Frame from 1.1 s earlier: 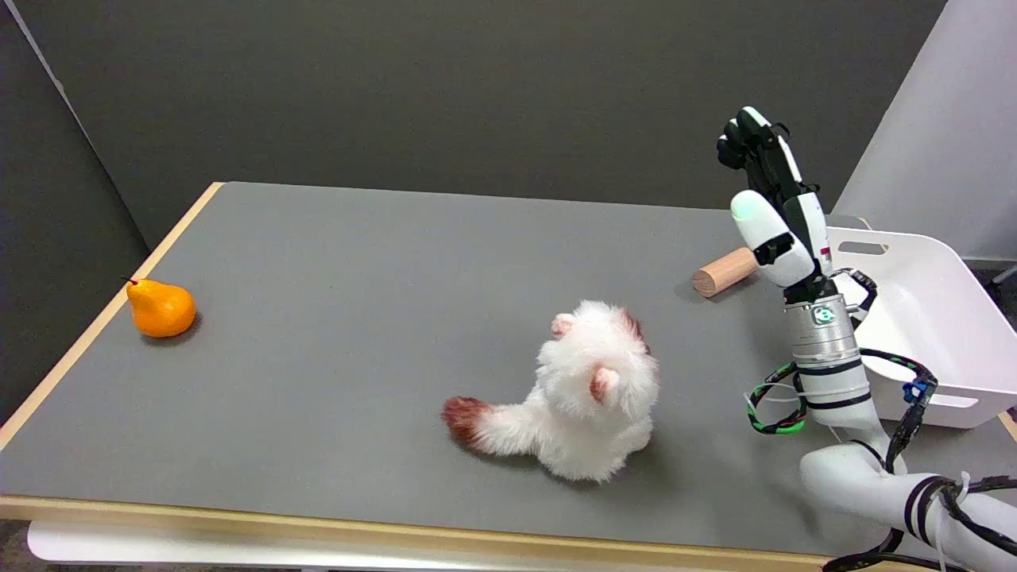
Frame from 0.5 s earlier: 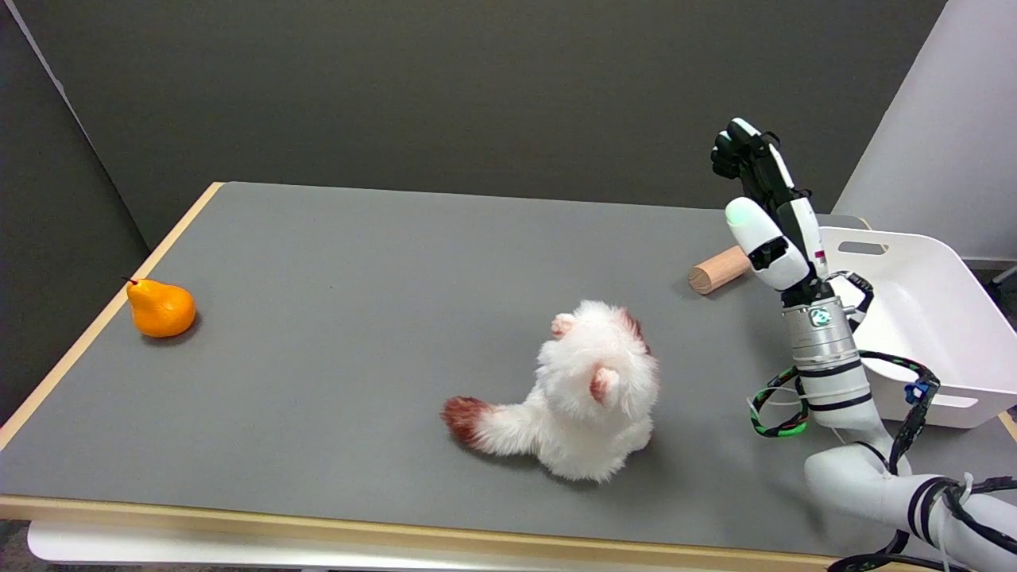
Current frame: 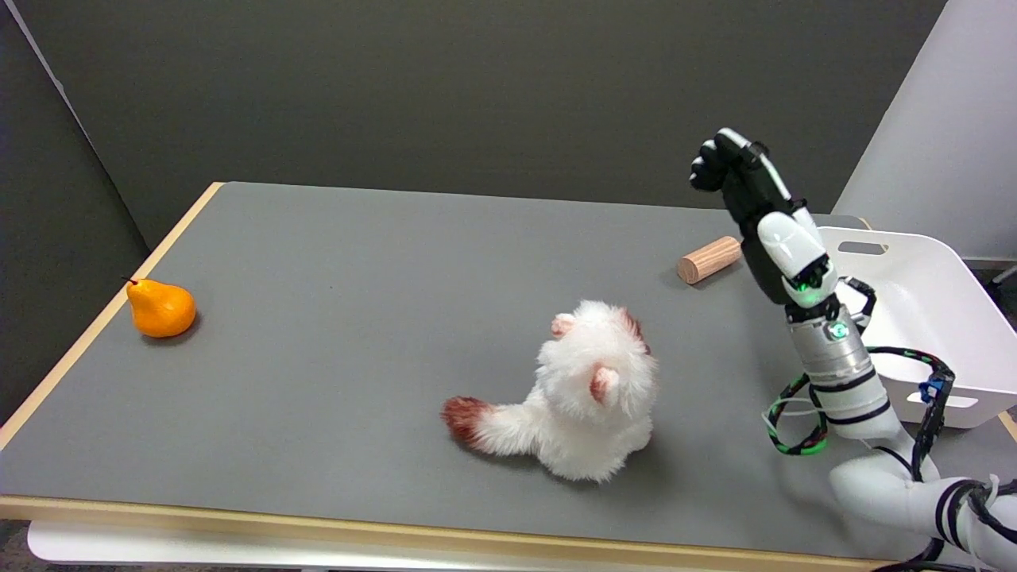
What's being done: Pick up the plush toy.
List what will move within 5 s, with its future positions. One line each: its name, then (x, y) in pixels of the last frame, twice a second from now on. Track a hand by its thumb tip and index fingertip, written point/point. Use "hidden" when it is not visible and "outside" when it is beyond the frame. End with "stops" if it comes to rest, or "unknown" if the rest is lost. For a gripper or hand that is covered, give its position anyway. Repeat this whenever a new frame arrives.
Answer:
white and brown plush cat: (577, 397) (577, 397) (572, 403) (566, 417) (572, 432) (590, 408) (608, 385) (622, 343) (636, 311) (657, 278) (677, 262)
five-fingered robot hand: (768, 222)/(705, 148) (726, 291)/(645, 217) (663, 357)/(581, 279) (609, 403)/(545, 333) (561, 434)/(548, 394) (568, 395)/(561, 361) (575, 357)/(573, 328) (583, 299)/(583, 275) (591, 255)/(593, 235) (613, 212)/(616, 194) (647, 163)/(648, 149)

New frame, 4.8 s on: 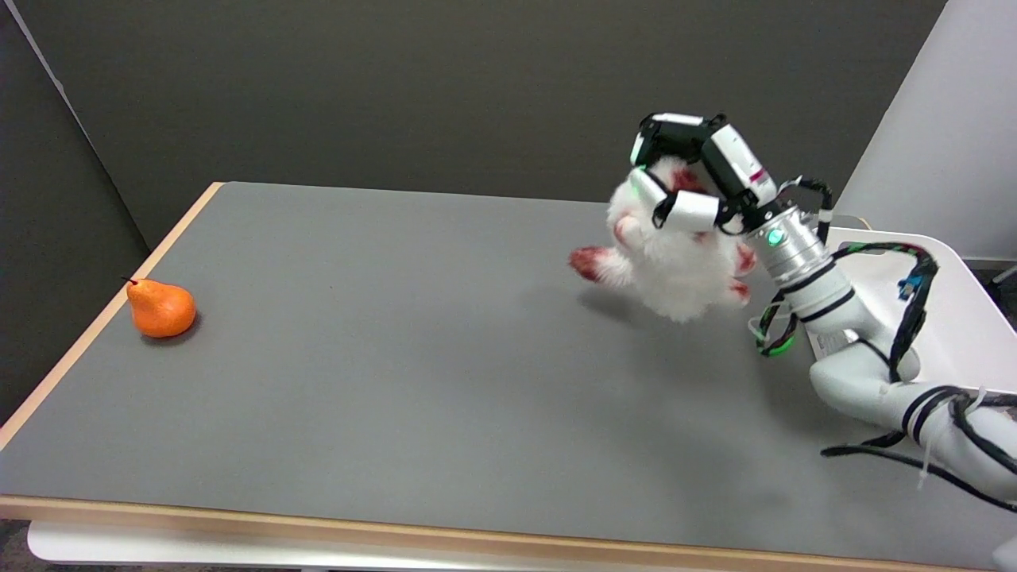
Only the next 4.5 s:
white and brown plush cat: (674, 246) (683, 285) (685, 292) (685, 292) (685, 292) (685, 294) (685, 295) stops
five-fingered robot hand: (634, 176)/(636, 162) (667, 142)/(667, 129) (683, 151)/(677, 129) (694, 172)/(681, 138) (705, 192)/(685, 146) (689, 225)/(673, 177) (673, 258)/(660, 209) (661, 287)/(658, 234) (659, 298)/(666, 242) (659, 296)/(666, 240)

